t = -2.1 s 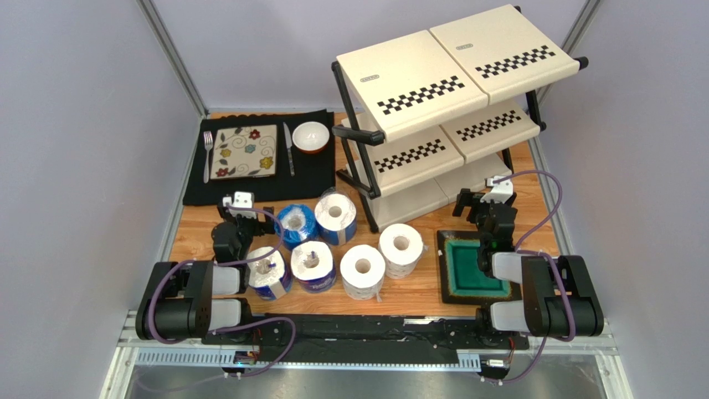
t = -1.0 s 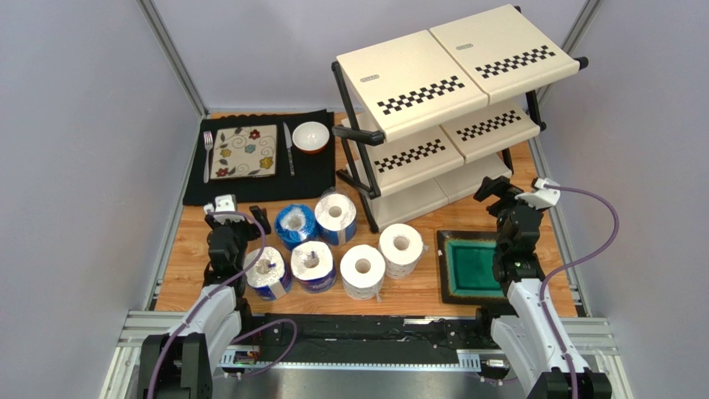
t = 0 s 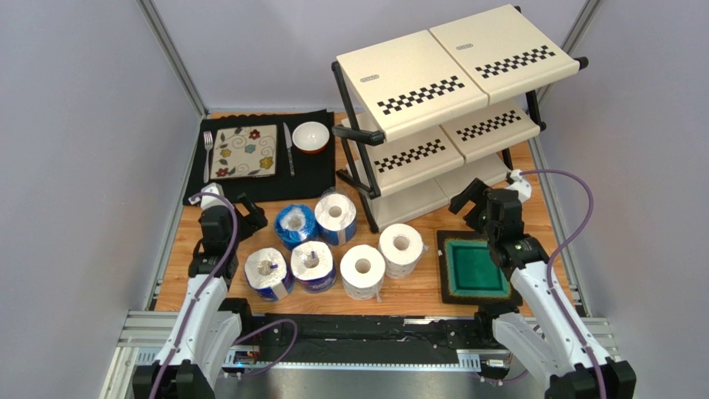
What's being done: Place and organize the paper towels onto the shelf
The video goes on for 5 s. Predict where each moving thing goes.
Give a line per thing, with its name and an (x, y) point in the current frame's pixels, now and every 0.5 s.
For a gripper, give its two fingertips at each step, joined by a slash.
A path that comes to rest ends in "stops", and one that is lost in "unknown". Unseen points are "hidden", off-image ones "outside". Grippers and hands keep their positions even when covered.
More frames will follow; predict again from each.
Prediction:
white paper roll: (401, 250) (401, 250) (401, 250) (401, 250) (401, 250) (403, 243) (425, 222) (448, 199) (457, 181) (455, 167) (455, 164)
robot's left gripper: (235, 223)/(261, 209) (233, 232)/(261, 219) (232, 237)/(260, 226) stops
robot's right gripper: (452, 200)/(478, 217) (421, 231)/(452, 237) (408, 245)/(438, 247) (402, 244)/(432, 246) (403, 242)/(428, 243) (408, 240)/(418, 241) (433, 217)/(443, 220) (463, 196)/(471, 203) (470, 179)/(477, 186) (468, 167)/(474, 175) (473, 162)/(479, 170)

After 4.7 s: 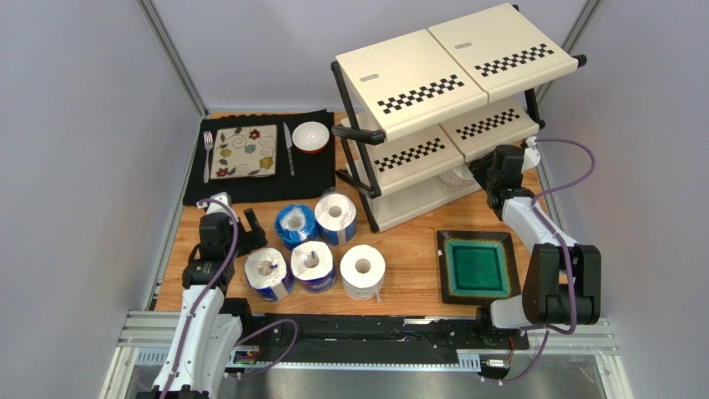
white paper roll: (362, 272) (362, 272) (362, 272) (362, 272) (362, 272) (362, 272) (362, 272) (362, 272) (374, 261) (406, 233) (431, 204)
robot's right gripper: (473, 163)/(479, 171) (471, 158)/(479, 170) (467, 156)/(477, 170) (469, 156)/(478, 170) (428, 198)/(443, 208) (380, 253)/(401, 253) (368, 262)/(392, 260) (365, 264)/(387, 262) (373, 262)/(384, 261) (420, 225)/(431, 228) (442, 198)/(451, 204)

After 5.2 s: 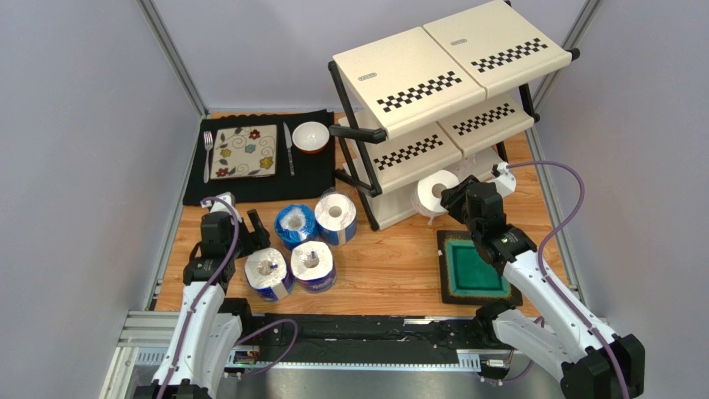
white paper roll: (435, 194) (429, 186) (424, 179) (421, 177) (418, 174) (414, 171) stops
robot's right gripper: (443, 193)/(453, 199) (438, 184)/(447, 190) (435, 179)/(443, 186) (432, 175)/(439, 182) (431, 174)/(438, 181) (435, 163)/(450, 177) (412, 190)/(432, 199) (349, 257)/(377, 253) (317, 261)/(345, 253) (306, 262)/(335, 254) (304, 263)/(331, 256)

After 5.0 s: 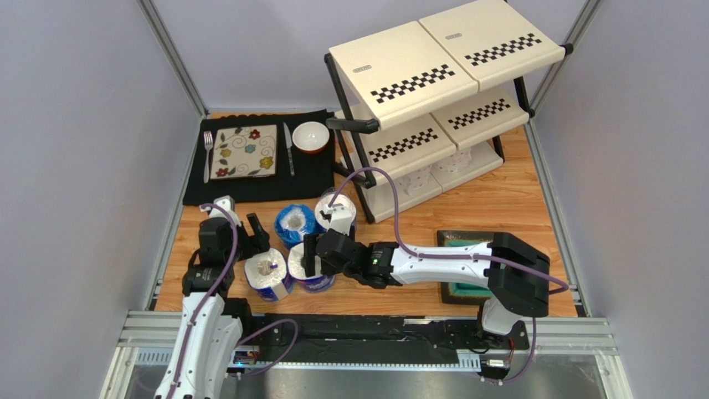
dark blue wrapped paper roll: (312, 267) (314, 267) (314, 267) (318, 264) (343, 229) (419, 133) (487, 56) (499, 20) (492, 27) stops
robot's right gripper: (304, 263)/(331, 256) (312, 262)/(340, 256) (310, 262)/(337, 256) (323, 259)/(332, 257) (349, 224)/(358, 220) (436, 129)/(448, 128) (508, 48)/(521, 53) (523, 10)/(532, 18) (512, 21)/(520, 28) (517, 29)/(525, 36) (513, 28)/(523, 38)

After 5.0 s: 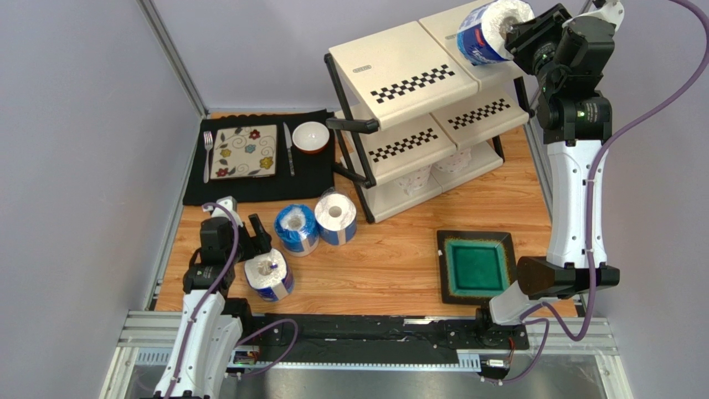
dark blue wrapped paper roll: (494, 31) (492, 30) (488, 29) (484, 28) stops
robot's right gripper: (513, 28)/(523, 38) (509, 19)/(525, 35) (512, 10)/(527, 27) (503, 5)/(518, 18) outside/(514, 12) (513, 21)/(531, 35) (368, 167)/(392, 164) (295, 250)/(321, 239) (279, 273)/(304, 260) (268, 280)/(293, 268) (267, 272)/(294, 262)

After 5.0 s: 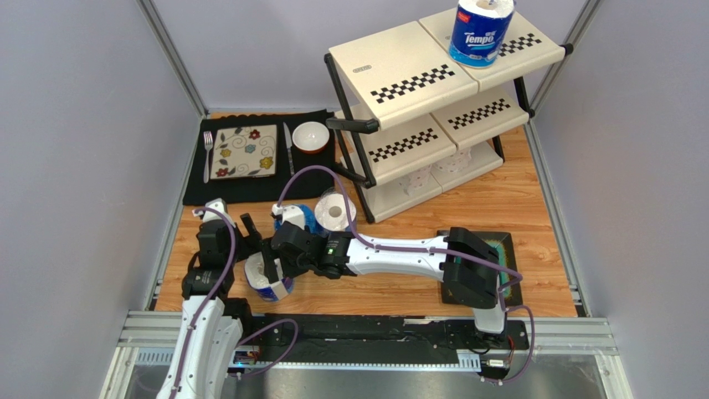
dark blue wrapped paper roll: (269, 275) (269, 275) (274, 276) (330, 250) (407, 134) (434, 53) (439, 39) (443, 38) (444, 38) (442, 43) (441, 43)
robot's right gripper: (267, 272)/(294, 262) (269, 266)/(295, 258) (272, 266)/(285, 262) (322, 270)/(332, 266) (419, 132)/(431, 133) (455, 45)/(468, 50) (451, 36)/(464, 40) (460, 33)/(471, 39) (461, 34)/(472, 40) (459, 38)/(470, 44) (456, 36)/(474, 46)

